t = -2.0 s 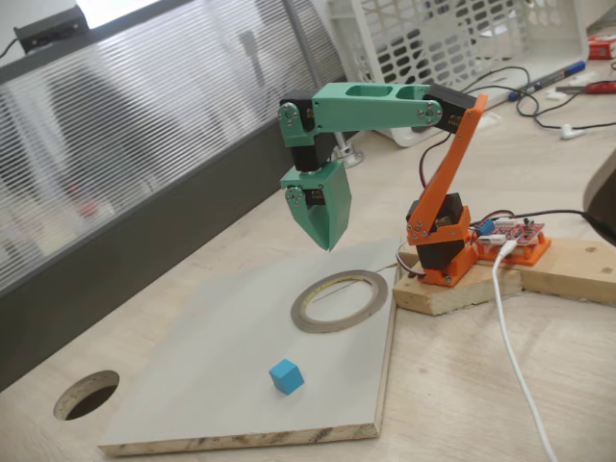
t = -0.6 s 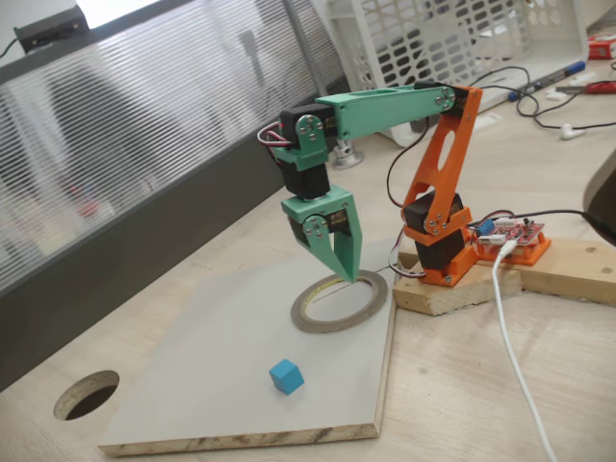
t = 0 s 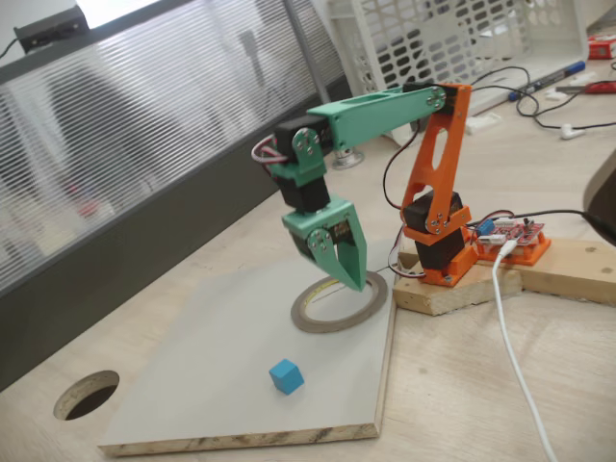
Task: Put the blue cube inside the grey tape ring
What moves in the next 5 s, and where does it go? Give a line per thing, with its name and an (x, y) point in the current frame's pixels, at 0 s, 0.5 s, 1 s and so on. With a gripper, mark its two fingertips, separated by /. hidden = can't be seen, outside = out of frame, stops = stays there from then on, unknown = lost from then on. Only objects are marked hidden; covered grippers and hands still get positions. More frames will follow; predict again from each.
blue cube: (287, 376) (287, 376) (287, 376) (287, 376) (287, 376) (287, 376) (287, 376) (287, 376) (287, 376) (281, 380) (273, 385)
gripper: (364, 313)/(363, 313) (309, 366)/(308, 365) (303, 366)/(303, 365) (303, 366)/(303, 365) (325, 343)/(304, 311) (324, 312)/(289, 263) (316, 318)/(283, 268) (342, 352)/(299, 294) (334, 365)/(294, 306) (314, 391)/(295, 357) (298, 408)/(291, 393)

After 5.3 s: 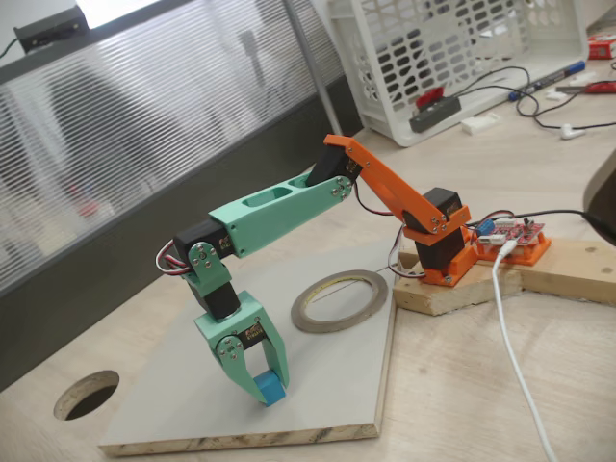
blue cube: (269, 388) (287, 359) (305, 330) (323, 301) (325, 299) (327, 296) stops
gripper: (298, 408)/(291, 393) (251, 349)/(247, 338) (261, 307)/(263, 296) (331, 317)/(336, 306) (337, 311)/(344, 300) (337, 311)/(344, 300) (338, 311)/(345, 299) (355, 300)/(377, 260) (345, 288)/(375, 238) (327, 267)/(360, 222) (327, 215)/(360, 177)

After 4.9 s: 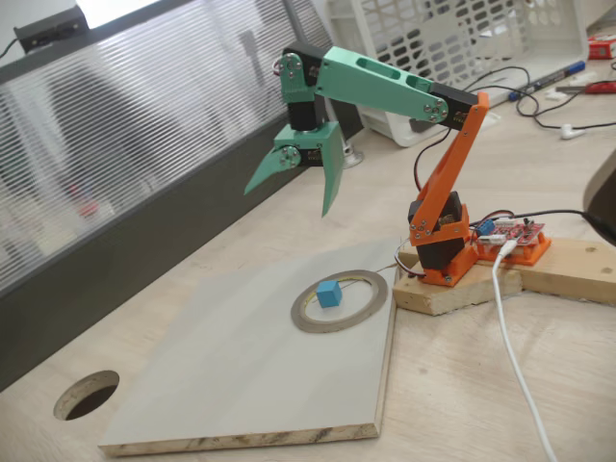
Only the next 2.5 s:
gripper: (326, 215)/(361, 175) (330, 225)/(348, 203) (330, 225)/(330, 224) (340, 246)/(340, 245) stops

